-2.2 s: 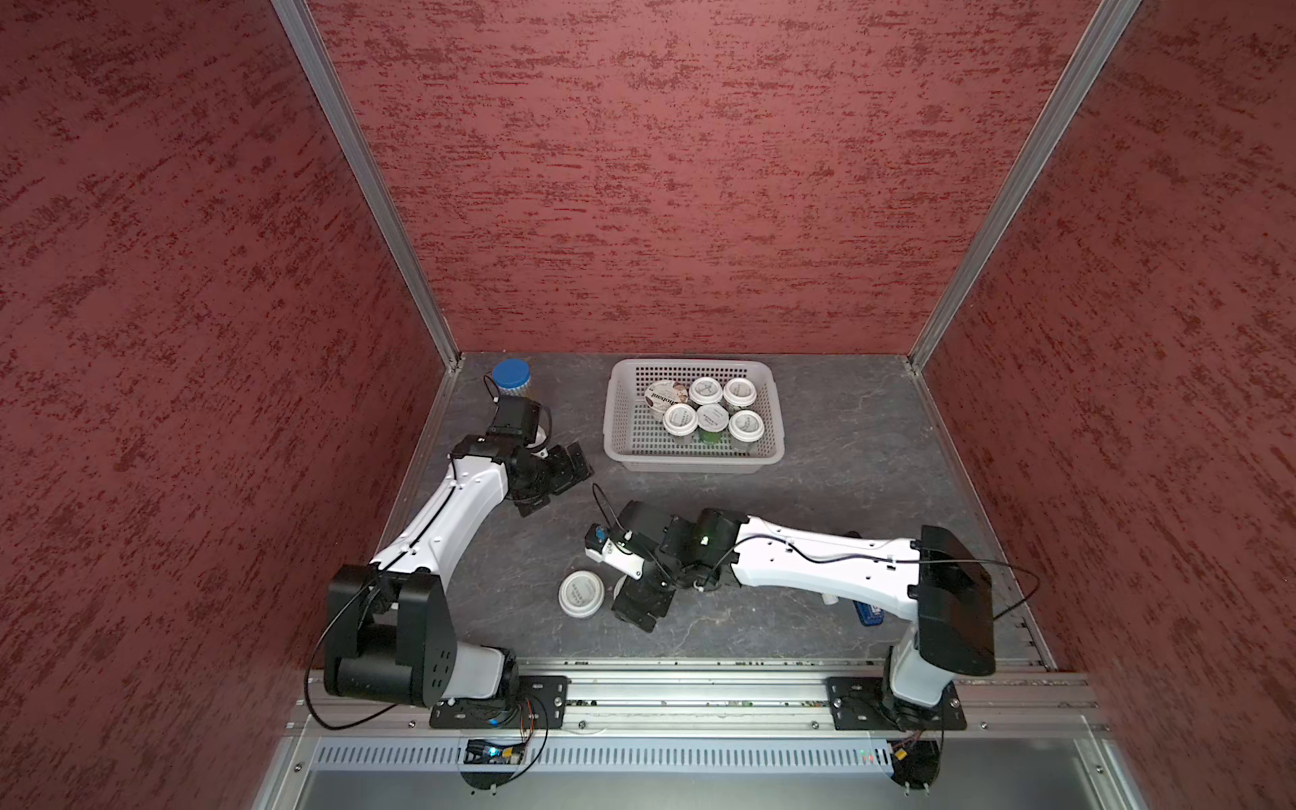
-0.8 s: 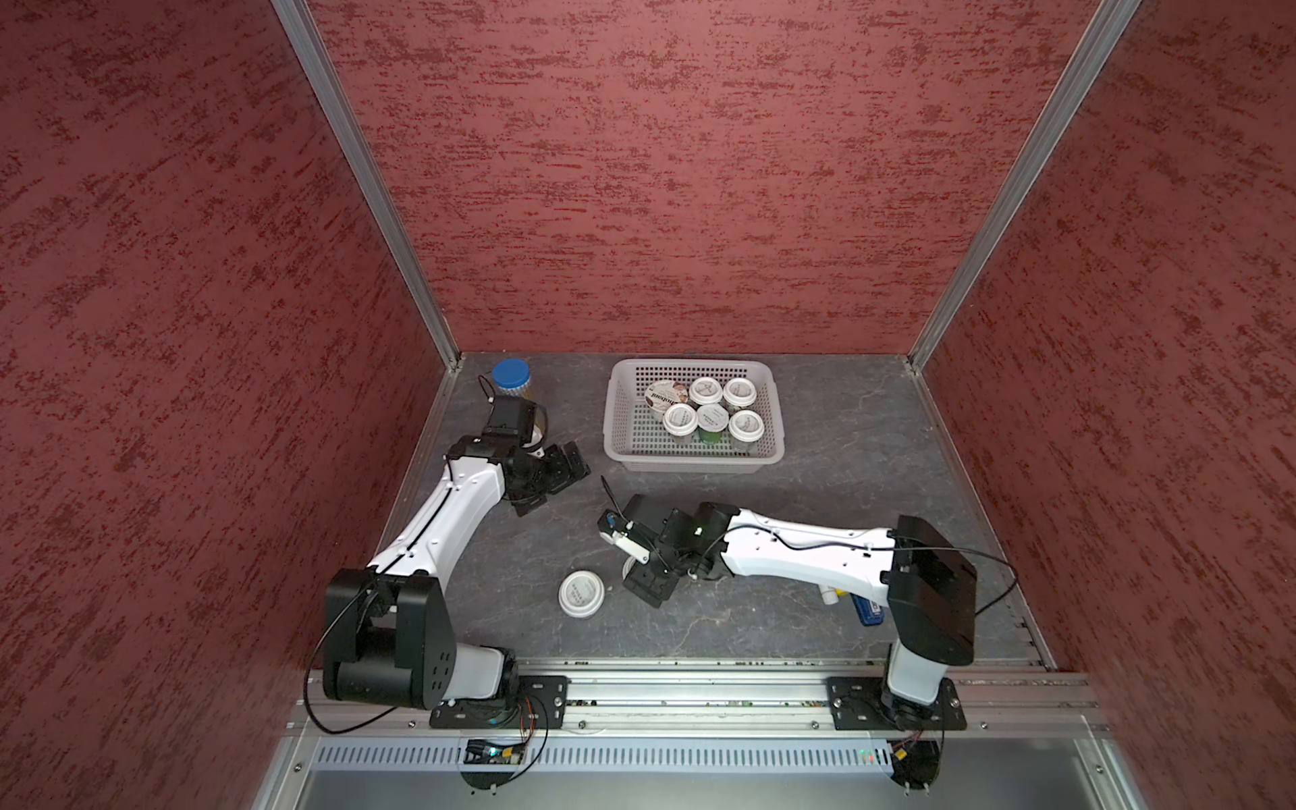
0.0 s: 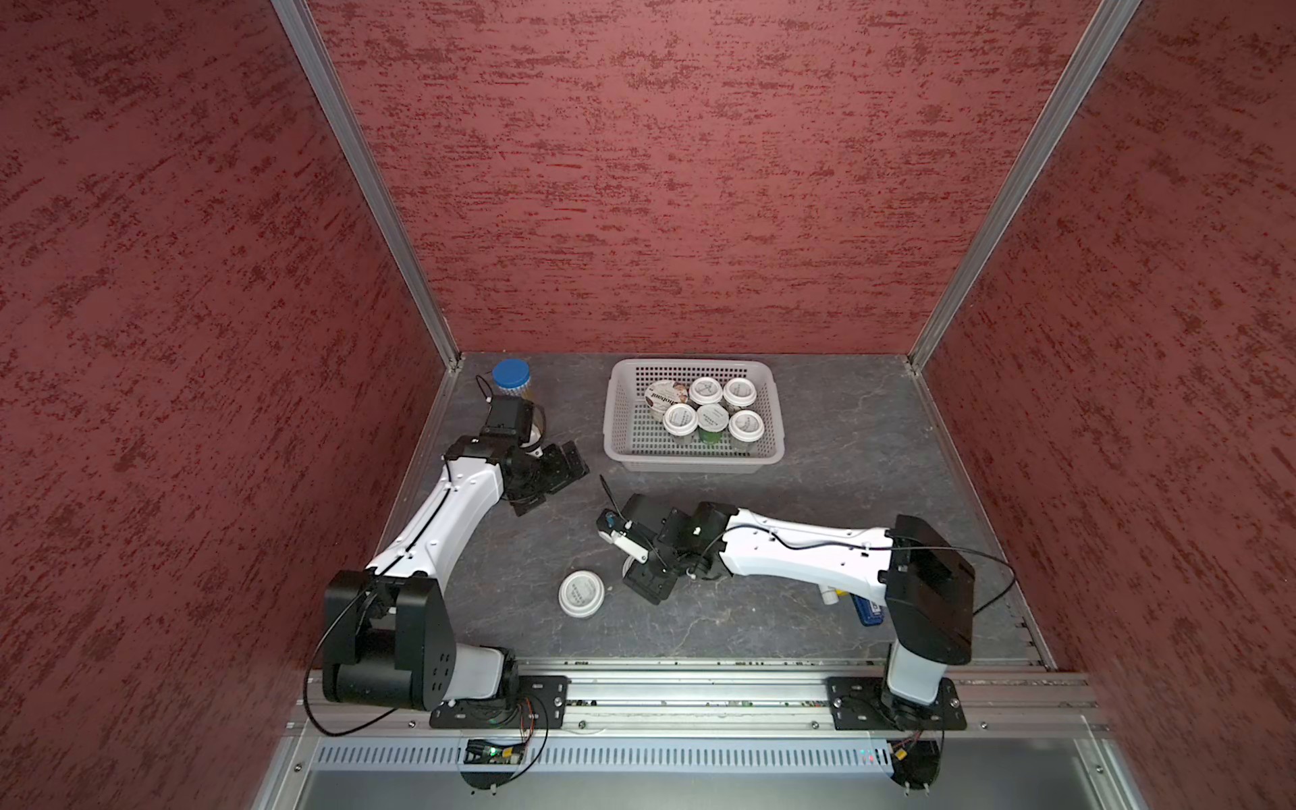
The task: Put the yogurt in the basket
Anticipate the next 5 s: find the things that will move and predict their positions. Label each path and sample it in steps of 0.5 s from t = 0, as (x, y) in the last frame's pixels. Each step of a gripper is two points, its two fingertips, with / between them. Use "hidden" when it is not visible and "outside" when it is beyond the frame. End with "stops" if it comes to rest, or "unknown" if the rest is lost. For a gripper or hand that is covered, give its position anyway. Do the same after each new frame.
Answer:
white yogurt cup: hidden hidden hidden (636, 496) hidden hidden hidden hidden hidden (636, 413) hidden
robot's left gripper: (545, 497)/(587, 470) (544, 496)/(586, 469) (542, 496)/(584, 469) (539, 495)/(582, 470) (540, 471)/(585, 447) (544, 474)/(587, 449) (548, 481)/(590, 457) (548, 483)/(590, 458) (548, 483)/(590, 458) (550, 482)/(591, 456) (540, 499)/(575, 466)
robot's right gripper: (634, 587)/(654, 552) (632, 587)/(654, 551) (633, 583)/(653, 549) (634, 544)/(658, 514) (625, 426)/(656, 405) (625, 415)/(653, 397) (621, 416)/(649, 399) (624, 417)/(652, 400) (622, 418)/(653, 399) (618, 400)/(653, 380) (620, 446)/(655, 416)

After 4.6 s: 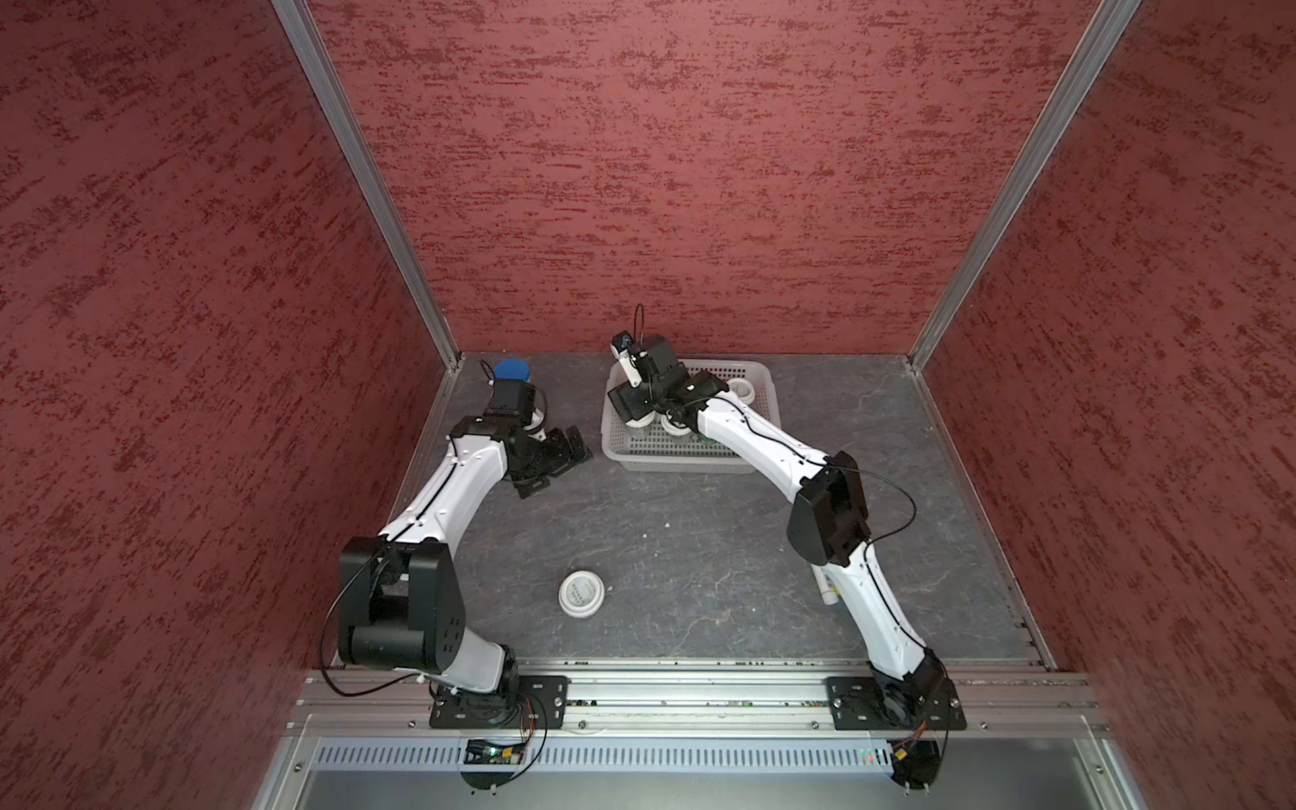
robot's left gripper: (550, 481)/(591, 455) (537, 501)/(572, 466) (519, 497)/(557, 462) stops
robot's right gripper: (617, 396)/(652, 375) (611, 468)/(645, 435) (553, 601)/(583, 548) (562, 610)/(591, 559) (568, 614)/(596, 564) (590, 594)/(616, 551) (567, 571)/(609, 533) (574, 583)/(613, 548) stops

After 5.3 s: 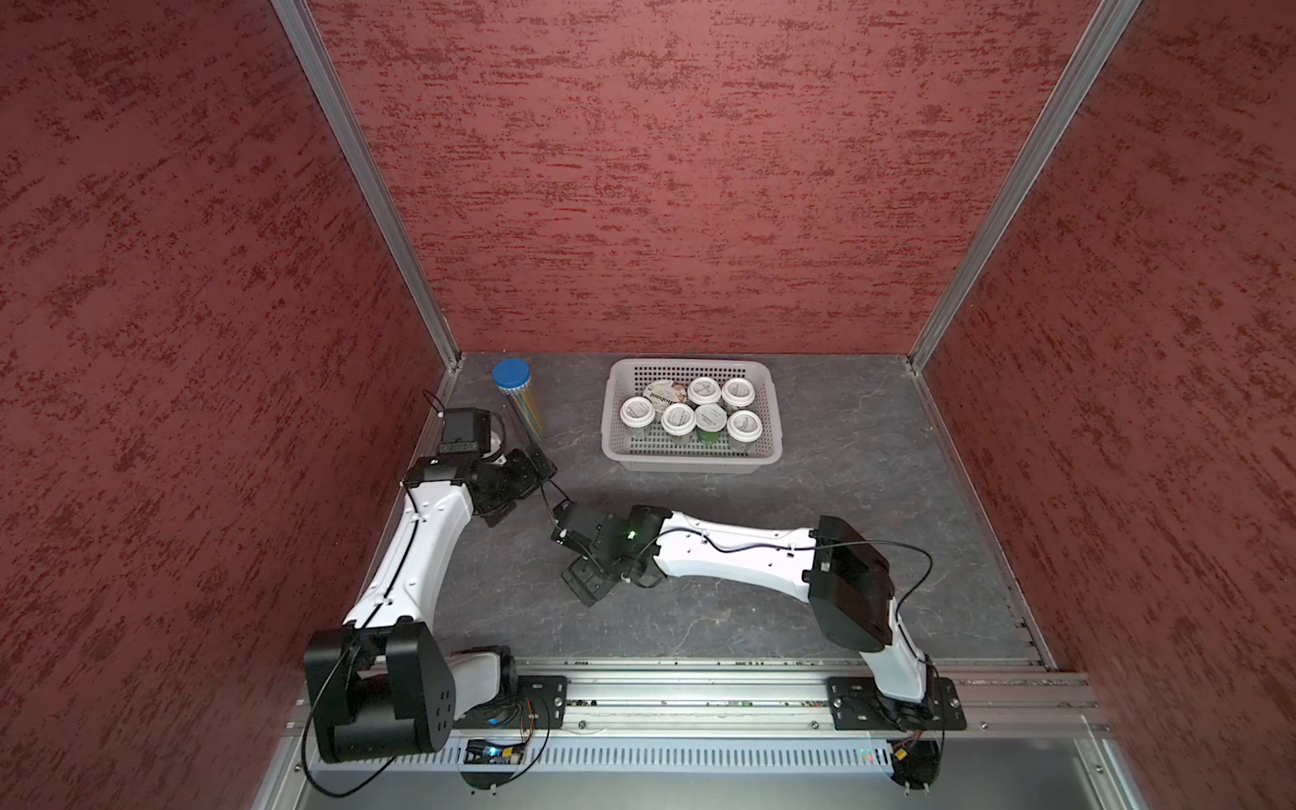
robot's right gripper: (577, 585)/(612, 553) (579, 584)/(609, 554) (577, 584)/(614, 548) (576, 587)/(612, 549) (579, 584)/(609, 550) (579, 585)/(610, 551) (581, 583)/(608, 553) (591, 556)/(620, 529) (625, 438)/(660, 422) (637, 419)/(669, 405) (640, 432)/(671, 417)

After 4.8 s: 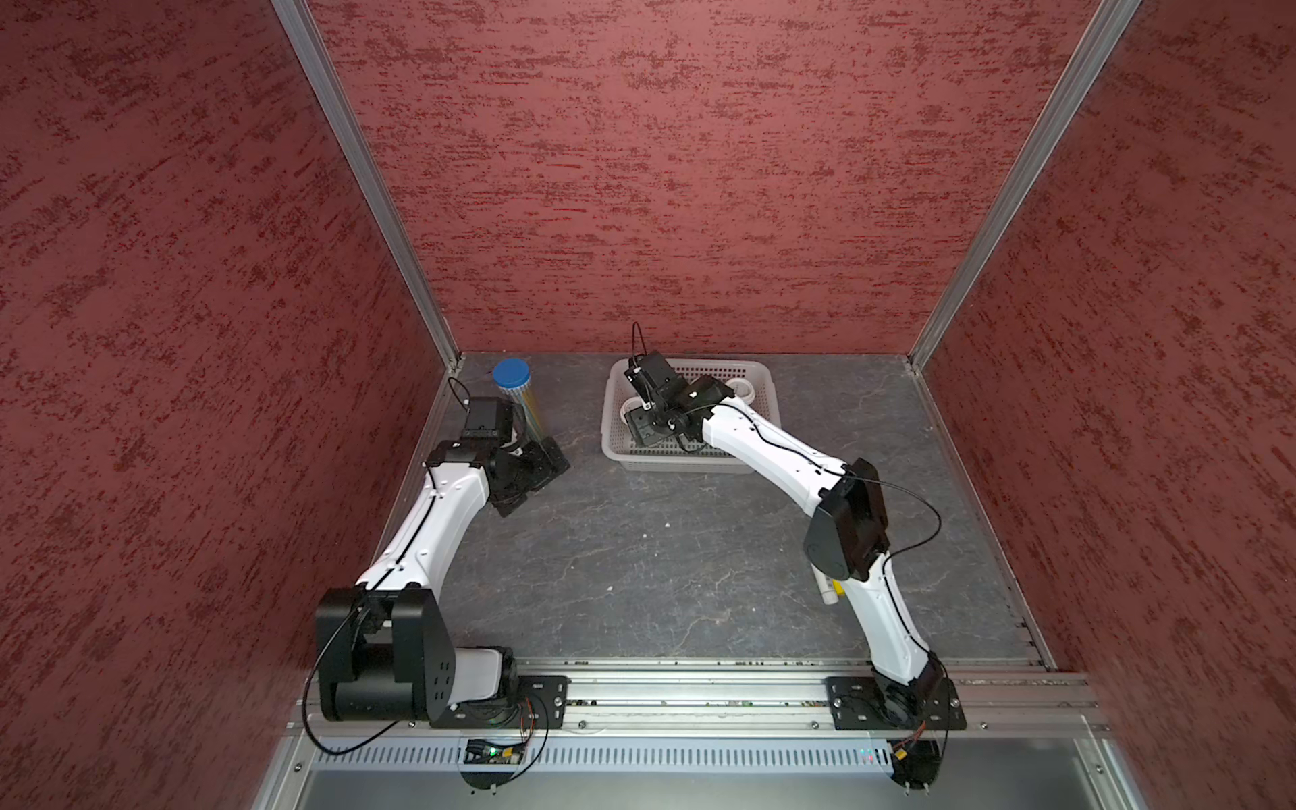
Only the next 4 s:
robot's left gripper: (527, 496)/(568, 465) (527, 496)/(567, 465) (526, 496)/(566, 465) (526, 496)/(566, 465) (483, 482)/(530, 458) (499, 454)/(547, 446) stops
robot's right gripper: (640, 426)/(671, 412) (641, 438)/(672, 424) (641, 442)/(673, 426) (637, 436)/(671, 419) (727, 408)/(780, 389) (802, 422)/(853, 419) (824, 433)/(878, 436) (836, 452)/(886, 458) (831, 451)/(879, 457)

